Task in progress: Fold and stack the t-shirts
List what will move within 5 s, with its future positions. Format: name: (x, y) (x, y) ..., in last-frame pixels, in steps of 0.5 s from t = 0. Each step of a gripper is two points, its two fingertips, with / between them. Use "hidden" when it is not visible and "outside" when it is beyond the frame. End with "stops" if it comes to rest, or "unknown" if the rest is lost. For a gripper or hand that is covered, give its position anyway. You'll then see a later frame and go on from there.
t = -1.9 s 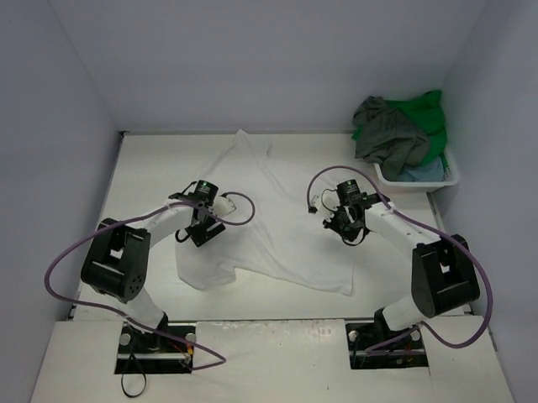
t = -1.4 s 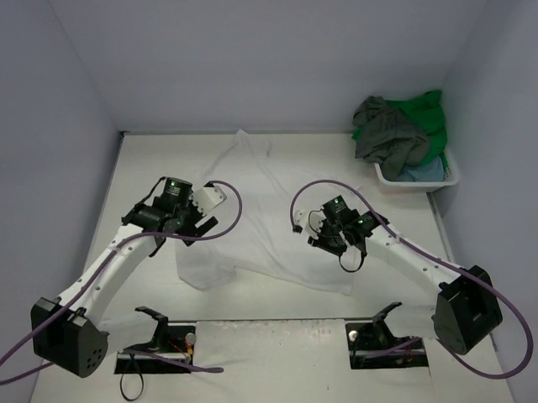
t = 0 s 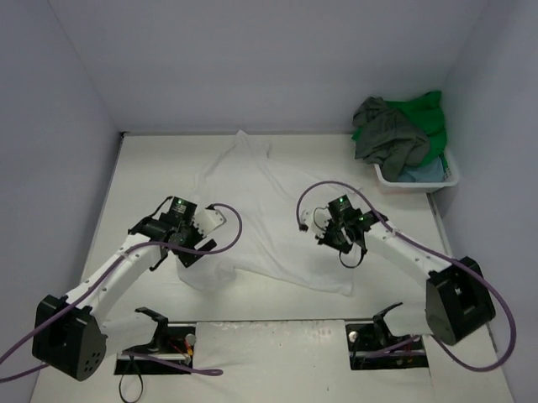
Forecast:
white t-shirt: (262, 220) (263, 215) (265, 207) stops
robot's left gripper: (176, 235)/(192, 256) (179, 232)/(194, 253) (178, 236)/(193, 257) (177, 237)/(193, 257) (173, 238)/(190, 258) (173, 240)/(190, 260) (176, 241)/(192, 261) (177, 239)/(193, 259) (177, 239)/(193, 259) (177, 239)/(193, 259) (191, 245)/(204, 267)
robot's right gripper: (336, 246)/(336, 246) (337, 234)/(337, 234) (336, 207)/(336, 207) (333, 206)/(338, 199) (344, 221)/(350, 212) (350, 261)/(354, 250) (355, 264)/(358, 252) (355, 263)/(358, 251) (355, 259)/(359, 247) (354, 261)/(357, 252) (355, 256)/(355, 256)

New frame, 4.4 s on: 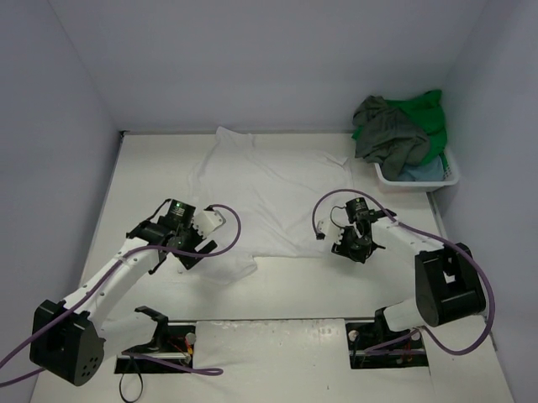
white t-shirt: (266, 203) (266, 203) (266, 203) (266, 203) (266, 203) (266, 203) (266, 202) (266, 196) (267, 190) (267, 185) (267, 183)
robot's left gripper: (178, 239)/(194, 259) (193, 246)/(205, 268) (210, 252)/(217, 277) (218, 264)/(222, 288) (222, 265)/(226, 280) (219, 269)/(219, 269) (212, 260)/(212, 260) (203, 244)/(203, 244) (204, 213)/(204, 213) (207, 190)/(207, 190) (212, 173)/(212, 173)
robot's right gripper: (354, 260)/(356, 253) (355, 256)/(355, 256) (356, 256)/(356, 256) (356, 256)/(356, 256) (356, 256)/(356, 256) (356, 256)/(356, 256) (356, 243)/(356, 243) (354, 228)/(354, 228) (352, 211)/(352, 211) (352, 206)/(352, 206) (351, 203)/(351, 203)

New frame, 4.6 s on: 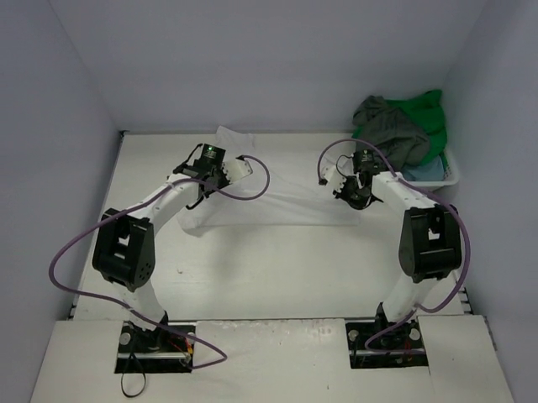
white t-shirt: (267, 185) (267, 183) (267, 182) (268, 182) (268, 181) (268, 181) (268, 181) (268, 181) (267, 184) (266, 200) (266, 214)
robot's left gripper: (207, 186)/(207, 186) (213, 172)/(213, 172) (212, 178)/(213, 180) (212, 184)/(216, 193) (212, 180)/(217, 188) (211, 189)/(216, 197) (212, 189)/(216, 197) (211, 189)/(215, 197) (210, 193)/(213, 199) (206, 218)/(208, 221) (201, 220)/(211, 238)
robot's right gripper: (352, 207)/(352, 207) (350, 201)/(350, 201) (347, 200)/(347, 200) (345, 197)/(345, 197) (346, 193)/(349, 190) (349, 186)/(352, 183) (351, 179)/(355, 177) (340, 179)/(341, 179) (325, 203)/(325, 203) (324, 214)/(324, 214) (326, 232)/(326, 232)

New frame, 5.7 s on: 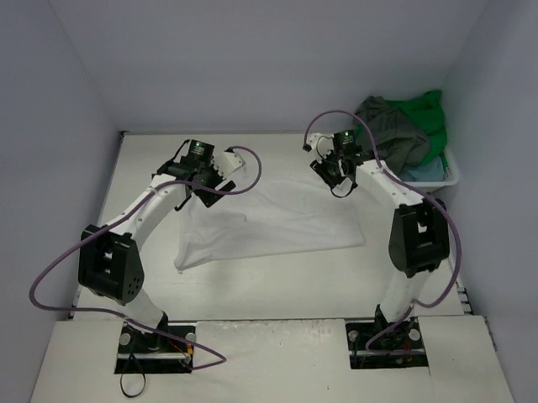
robot's left gripper: (198, 180)/(212, 199) (194, 179)/(209, 197) (195, 180)/(210, 198) (195, 180)/(211, 198) (196, 182)/(211, 199) (201, 169)/(216, 185) (190, 137)/(208, 149) (200, 161)/(216, 169) (200, 160)/(214, 167) (202, 162)/(215, 168) (205, 158)/(217, 163)
robot's right gripper: (326, 182)/(330, 177) (331, 188)/(335, 184) (336, 185)/(340, 181) (334, 187)/(338, 182) (334, 182)/(334, 182) (335, 182)/(335, 182) (334, 182)/(334, 182) (334, 184)/(334, 184) stops

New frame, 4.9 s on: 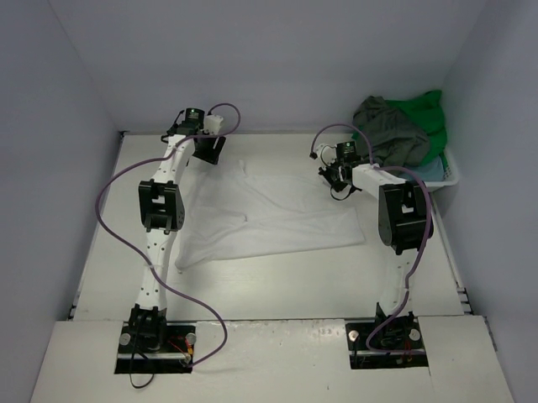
robot's left gripper: (203, 158)/(216, 163) (206, 159)/(217, 163) (211, 160)/(211, 160) (211, 160)/(211, 160) (209, 157)/(209, 157) (211, 156)/(211, 156) (210, 155)/(210, 155) (212, 172)/(212, 172) (210, 176)/(210, 176) (208, 191)/(208, 191) (211, 190)/(220, 195)
robot's right gripper: (332, 186)/(332, 186) (332, 187)/(332, 187) (332, 187)/(332, 187) (330, 186)/(330, 186) (331, 184)/(331, 184) (334, 175)/(334, 175) (336, 173)/(336, 173) (341, 165)/(341, 165) (344, 180)/(344, 180) (341, 188)/(341, 188) (341, 191)/(341, 191)

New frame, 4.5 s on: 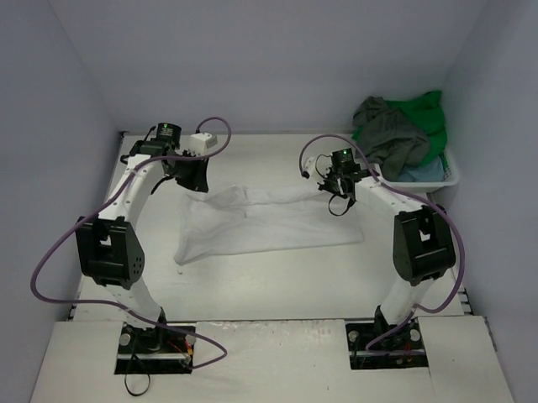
robot's left gripper: (208, 192)/(208, 192) (212, 191)/(222, 195) (221, 186)/(231, 194) (221, 188)/(231, 196) (225, 192)/(229, 195) (227, 195)/(227, 195) (224, 186)/(224, 186) (220, 198)/(220, 198) (218, 201)/(218, 201) (215, 206)/(215, 206) (209, 219)/(209, 219)
robot's right gripper: (341, 187)/(341, 187) (341, 191)/(341, 191) (342, 194)/(342, 194) (342, 195)/(342, 195) (342, 197)/(342, 197) (342, 200)/(342, 200) (345, 200)/(345, 200) (349, 198)/(349, 198) (350, 195)/(350, 195) (353, 191)/(353, 191) (353, 209)/(353, 209)

